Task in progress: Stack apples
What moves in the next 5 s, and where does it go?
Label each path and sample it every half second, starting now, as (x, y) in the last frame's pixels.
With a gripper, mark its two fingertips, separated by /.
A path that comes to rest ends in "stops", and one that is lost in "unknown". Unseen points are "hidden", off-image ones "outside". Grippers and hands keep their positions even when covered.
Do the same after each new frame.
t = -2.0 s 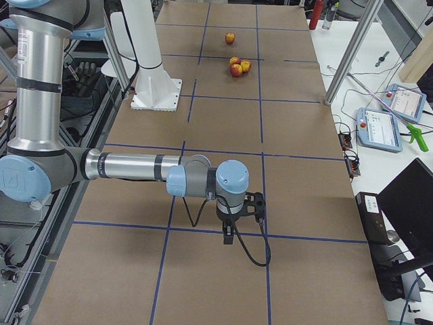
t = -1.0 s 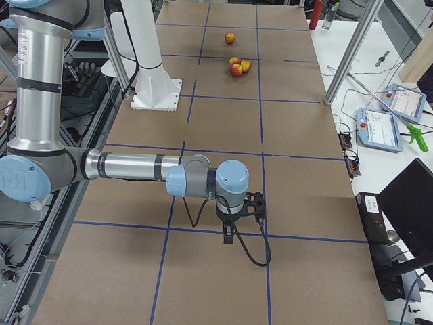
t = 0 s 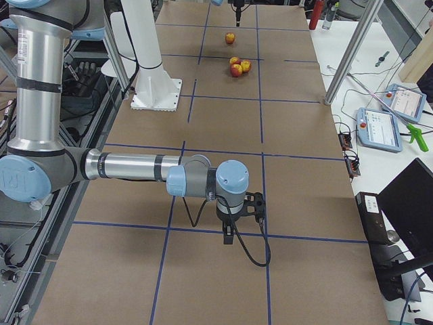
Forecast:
red-yellow apple: (230, 38) (230, 38) (230, 38) (230, 38) (232, 40) (236, 45) (240, 49) (239, 55) (238, 57) stops
right gripper: (238, 26)/(238, 22) (235, 34)/(236, 28) (233, 37)/(234, 31) (230, 41)/(231, 35) (231, 44)/(231, 38) (236, 49)/(235, 43) (241, 53)/(239, 48) (240, 59)/(237, 53) (239, 61)/(237, 55) stops

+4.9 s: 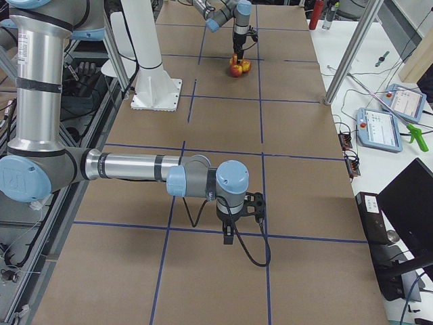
right gripper: (239, 62)/(236, 57) (239, 62)/(236, 57) (239, 62)/(236, 57) (240, 63)/(236, 56) (244, 50)/(241, 44) (247, 36)/(246, 30) (250, 28)/(250, 22) outside outside outside outside

